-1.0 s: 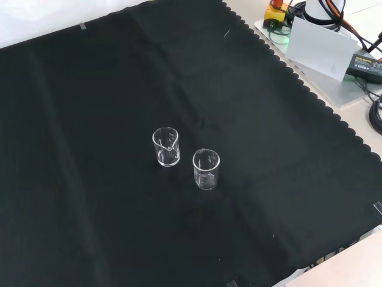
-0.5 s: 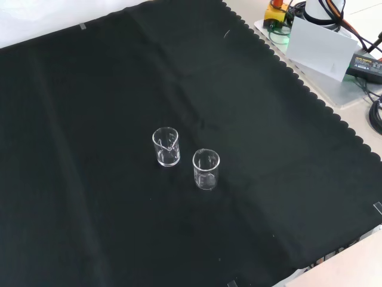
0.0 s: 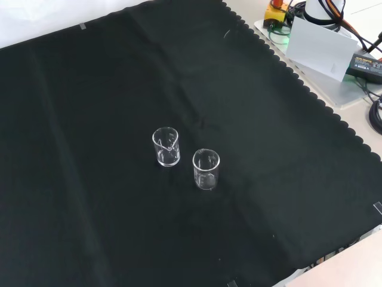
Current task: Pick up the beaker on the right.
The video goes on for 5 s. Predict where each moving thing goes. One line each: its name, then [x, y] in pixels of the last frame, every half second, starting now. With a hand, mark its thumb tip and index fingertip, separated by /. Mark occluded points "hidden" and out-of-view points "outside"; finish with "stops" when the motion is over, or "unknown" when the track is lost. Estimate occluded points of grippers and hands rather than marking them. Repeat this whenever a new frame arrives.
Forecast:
white and black robot hand: outside outside outside outside [168, 55]/[130, 55] [162, 78]/[119, 78] [166, 92]/[122, 95] [175, 102]/[131, 109] [182, 111]/[138, 122] [184, 121]/[140, 133] [181, 127]/[137, 138]

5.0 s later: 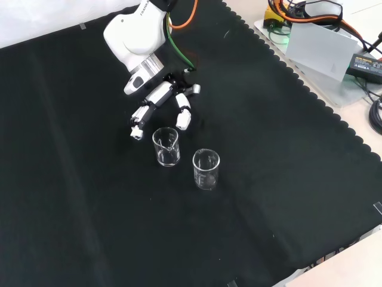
clear glass beaker: [167, 146] [167, 146] [167, 146] [167, 147] [167, 147] [167, 148] [168, 148] [170, 146] [173, 143] [174, 135] [175, 123]
white and black robot hand: [181, 127]/[137, 138] [183, 132]/[139, 142] [187, 136]/[143, 148] [188, 139]/[144, 152] [187, 141]/[144, 153] [186, 144]/[144, 155] [185, 144]/[143, 154] [186, 143]/[147, 153] [189, 143]/[155, 151] [190, 138]/[159, 144] [192, 127]/[159, 132]

